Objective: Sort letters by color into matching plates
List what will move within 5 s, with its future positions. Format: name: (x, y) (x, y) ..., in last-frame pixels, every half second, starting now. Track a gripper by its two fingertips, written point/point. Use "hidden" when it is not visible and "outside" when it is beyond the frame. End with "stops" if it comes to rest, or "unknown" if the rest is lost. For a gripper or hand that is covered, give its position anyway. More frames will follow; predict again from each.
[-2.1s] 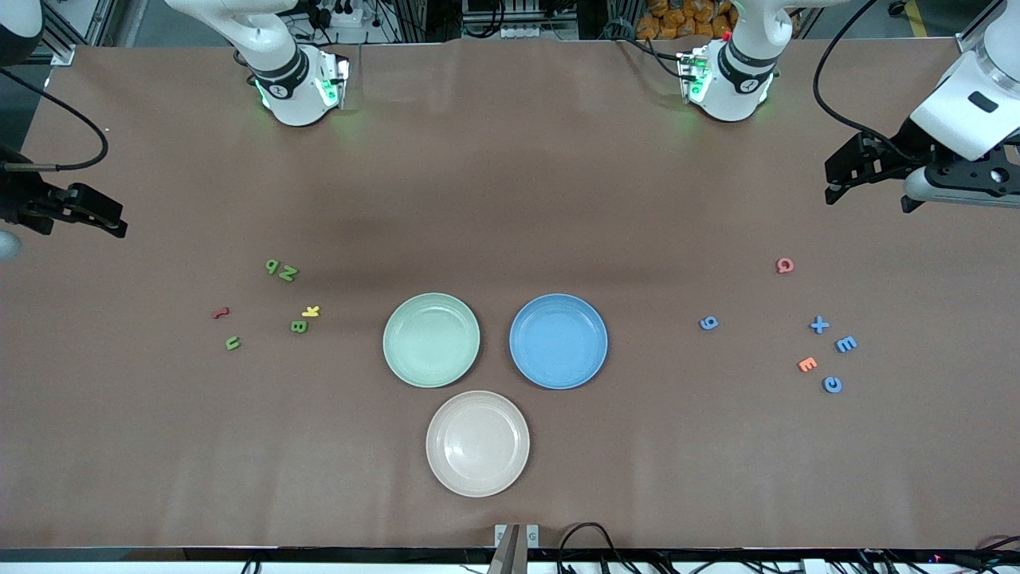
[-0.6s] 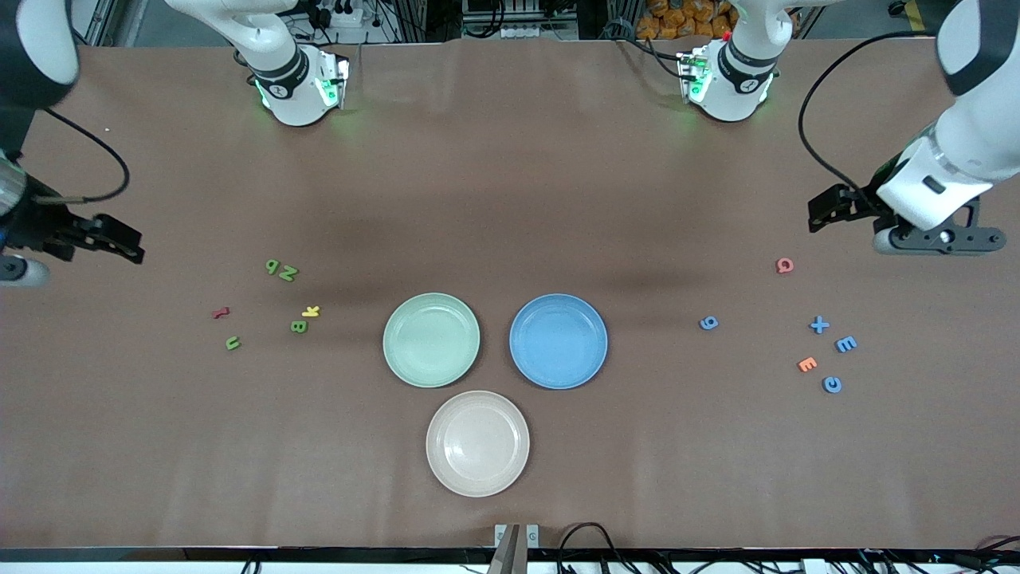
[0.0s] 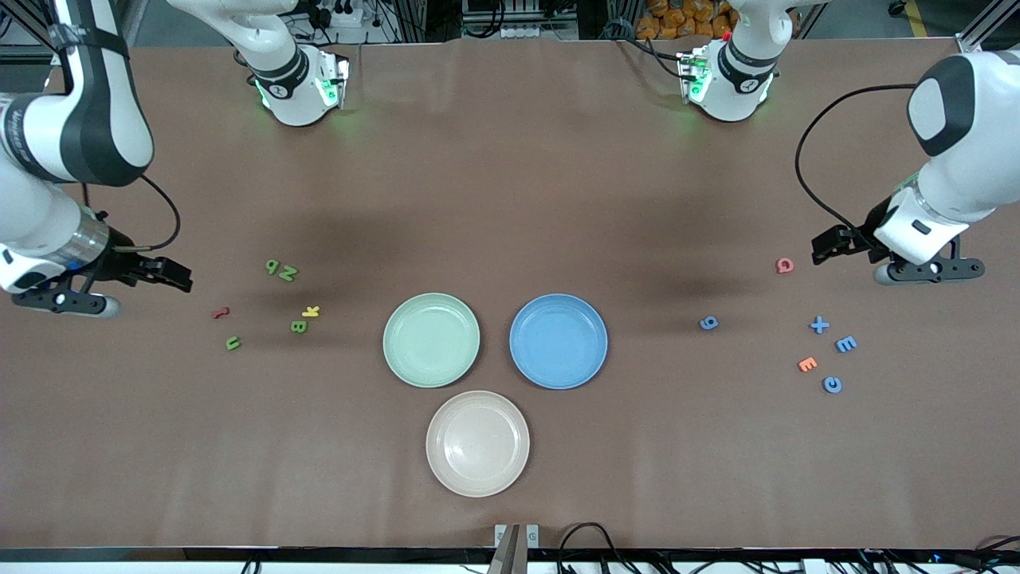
blue letter X: (819, 325) (819, 325) (819, 325) (819, 325) (819, 325) (819, 325) (819, 325) (819, 325) (819, 326) (812, 330) (789, 335)
robot's left gripper: (816, 261)/(867, 259) (844, 285)/(888, 276) (855, 306)/(892, 289) (835, 311)/(870, 289) (821, 326)/(852, 302) (804, 338)/(831, 313) (801, 343)/(828, 317) (813, 340)/(827, 326) (818, 338)/(827, 329) (815, 342)/(826, 332) (787, 346)/(799, 337)
robot's right gripper: (138, 282)/(188, 287) (187, 280)/(228, 287) (209, 286)/(247, 293) (222, 280)/(259, 287) (233, 268)/(268, 276) (243, 265)/(279, 271) (248, 263)/(283, 269) (247, 260)/(283, 266) stops

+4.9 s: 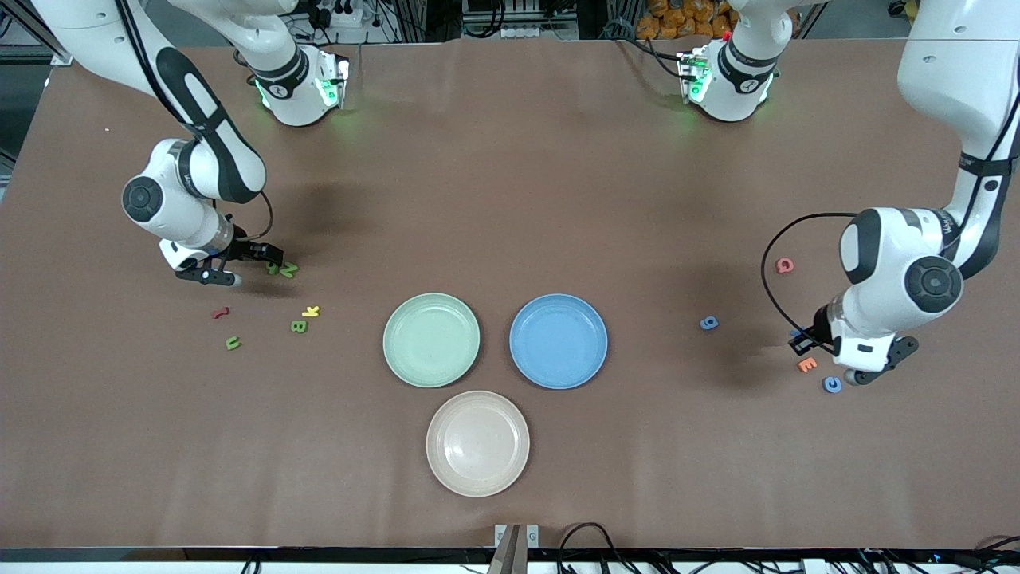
blue letter X: (798, 335) (744, 335) (673, 323) (613, 313) (587, 316) (580, 329) stops
green letter P: (273, 266) (272, 266) (271, 267) (269, 268) (268, 269) (268, 269) (268, 270) (266, 271) (265, 278) (295, 294) (354, 317)
robot's left gripper: (795, 346)/(807, 337) (742, 345)/(754, 336) (673, 332)/(685, 323) (619, 316)/(631, 307) (590, 319)/(601, 309) (580, 330)/(593, 316) (579, 351)/(607, 320) (633, 361)/(665, 333) (681, 360)/(720, 341) (756, 359)/(799, 348) (793, 365)/(835, 354)
robot's right gripper: (243, 256)/(279, 261) (247, 257)/(282, 261) (254, 260)/(277, 262) (254, 261)/(277, 263) (254, 262)/(278, 265) (259, 265)/(275, 267) (261, 266)/(274, 267) (261, 269)/(272, 270) (259, 275)/(270, 275) (284, 293)/(296, 296) (352, 319)/(363, 323)

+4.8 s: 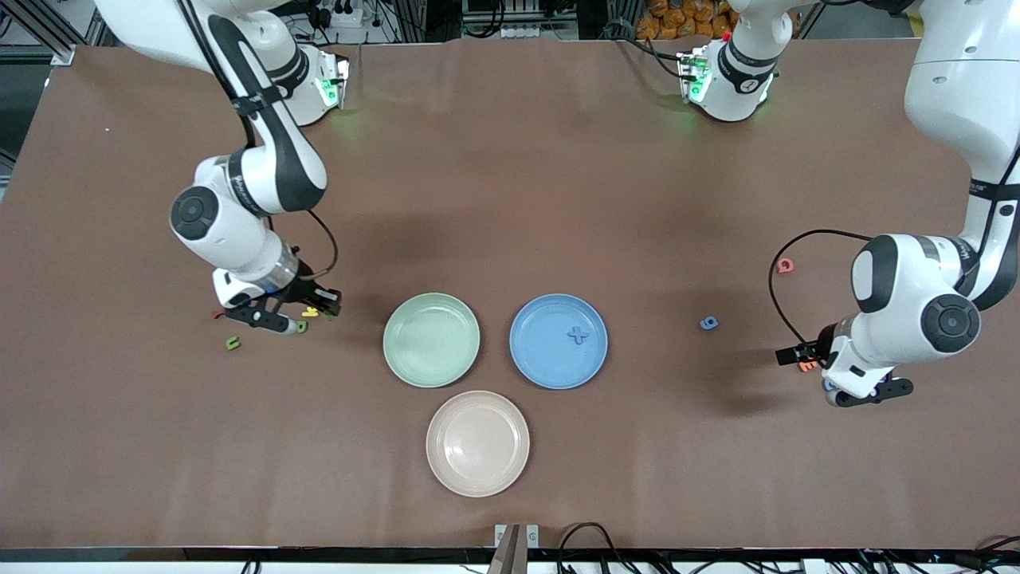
green letter P: (330, 308) (394, 332) (415, 344) stops
blue letter G: (832, 384) (832, 384) (832, 384) (835, 384) (838, 385) (839, 389) (807, 387) (757, 381) (714, 364) (670, 343) (622, 323)
robot's left gripper: (783, 359)/(826, 349) (814, 375)/(855, 363) (816, 377)/(856, 368) (818, 383)/(858, 375) (833, 386)/(848, 382) (833, 389)/(848, 386) (815, 392)/(830, 387) (762, 380)/(776, 374) (710, 358)/(724, 350) (673, 334)/(687, 325) (631, 316)/(645, 307)
robot's right gripper: (327, 309)/(339, 312) (391, 330)/(402, 334) (404, 331)/(426, 341) (357, 324)/(397, 335) (292, 308)/(331, 317) (264, 293)/(301, 304) (259, 280)/(295, 290) (257, 267)/(293, 275) (260, 264)/(296, 272) (266, 262)/(301, 270) (270, 264)/(301, 270)

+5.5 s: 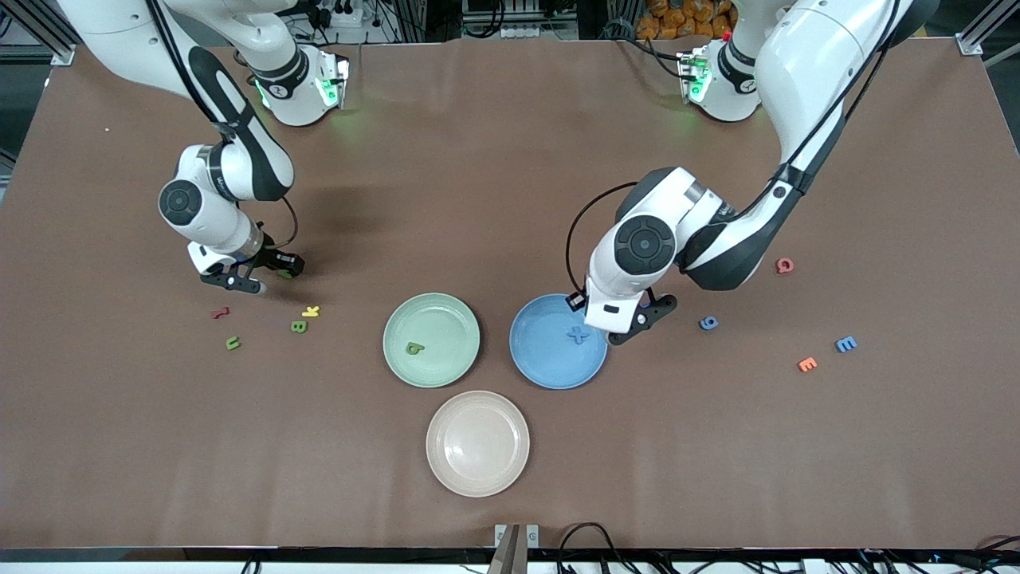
blue letter G: (577, 305) (557, 336) stops
green letter N: (285, 271) (282, 271) (282, 274) (286, 289) (326, 313) (376, 333) (411, 342) (426, 343) stops
small blue letter g: (709, 322) (709, 322) (709, 322) hidden (709, 322) (709, 322) (707, 323) (705, 322) (704, 327) (693, 327) (666, 325)
robot's left gripper: (586, 298)/(603, 287) (582, 312)/(620, 286) (615, 324)/(654, 301) (644, 328)/(682, 309) (689, 328)/(726, 311) (692, 325)/(729, 309) (694, 327)/(730, 311) (700, 327)/(719, 319) (704, 331)/(718, 324) (696, 334)/(711, 327) (670, 332)/(685, 323)
robot's right gripper: (274, 266)/(297, 271) (278, 268)/(293, 271) (279, 270)/(292, 273) (280, 287)/(294, 289) (319, 308)/(334, 312) (370, 329)/(383, 335) (408, 337)/(422, 343) (383, 335)/(423, 343) (325, 349)/(366, 351) (281, 350)/(323, 348) (266, 334)/(306, 331)

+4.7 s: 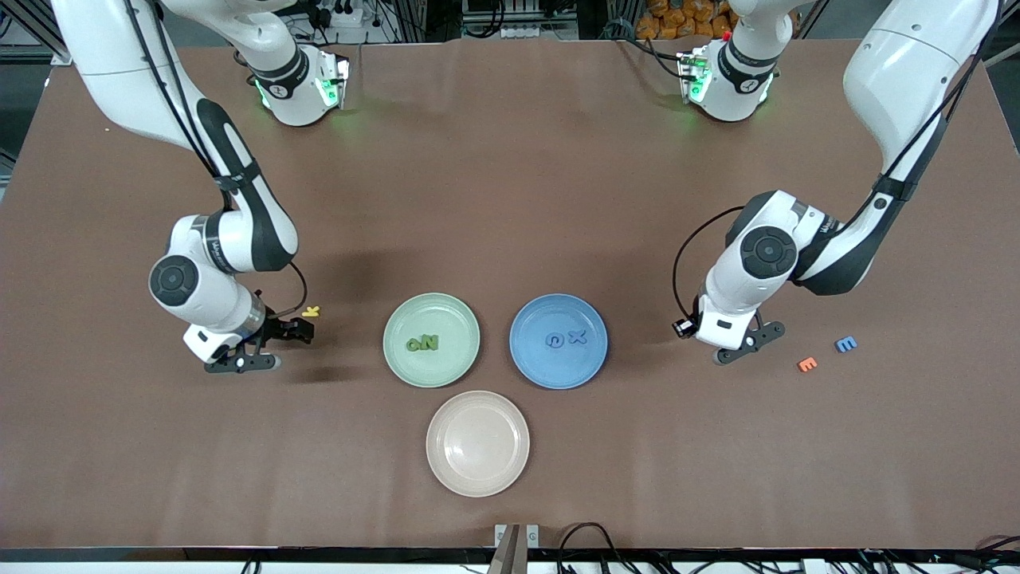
small blue letter g: (685, 327) (651, 323) (619, 317) (587, 311) (565, 313) (546, 317) (536, 319) stops
green letter B: (298, 327) (298, 327) (298, 327) (298, 327) (297, 327) (296, 327) (294, 328) (293, 328) (294, 329) (307, 330) (368, 331)
robot's left gripper: (688, 334)/(702, 326) (654, 330)/(669, 322) (617, 324)/(631, 314) (589, 316)/(603, 307) (560, 316)/(573, 305) (545, 324)/(564, 307) (551, 334)/(584, 308) (585, 331)/(623, 309) (647, 336)/(687, 317) (710, 332)/(753, 319) (754, 331)/(799, 323)
robot's right gripper: (266, 343)/(308, 340) (267, 332)/(307, 329) (269, 330)/(308, 327) (270, 329)/(309, 326) (273, 329)/(307, 326) (277, 329)/(305, 326) (281, 329)/(303, 327) (285, 330)/(300, 328) (286, 332)/(301, 330) (297, 335)/(313, 334) (355, 334)/(370, 337)

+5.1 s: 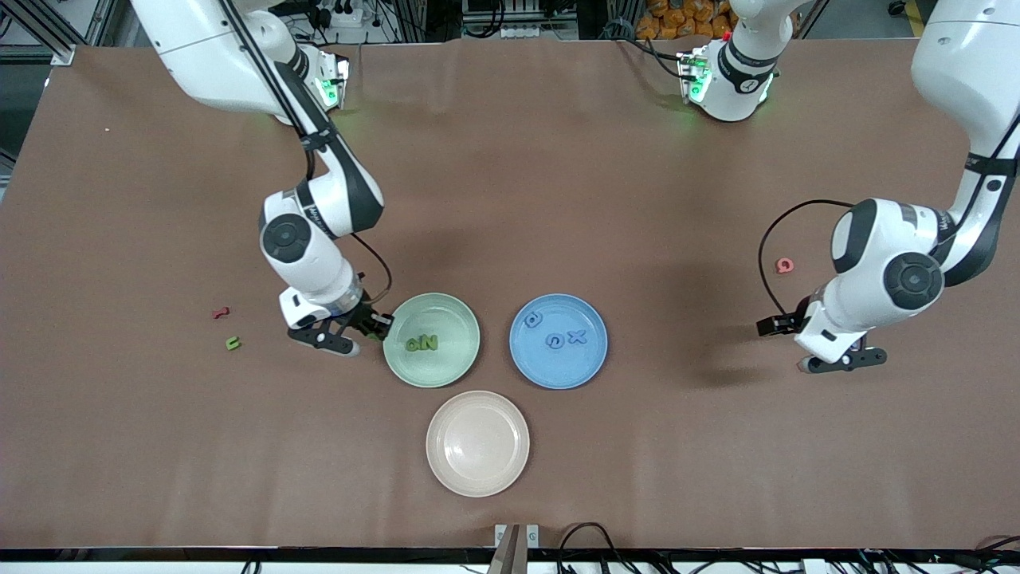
green letter B: (379, 332) (408, 332) stops
blue letter E: hidden (846, 344) (846, 344) (846, 344) (846, 344) (846, 344) (846, 345) (845, 346) (831, 351) (798, 349) (755, 344)
robot's left gripper: (764, 332)/(808, 325) (814, 335)/(855, 324) (839, 331)/(878, 316) (836, 340)/(872, 324) (835, 353)/(871, 337) (831, 354)/(866, 338) (840, 352)/(856, 345) (839, 353)/(855, 346) (825, 359)/(842, 352) (795, 357)/(812, 350) (750, 351)/(766, 342)
robot's right gripper: (367, 332)/(381, 336) (398, 328)/(412, 335) (375, 320)/(413, 333) (321, 341)/(363, 345) (268, 350)/(311, 349) (223, 345)/(265, 344) (203, 342)/(244, 341) (210, 338)/(250, 337) (212, 338)/(252, 337) (217, 339)/(254, 338) (225, 341)/(250, 340)

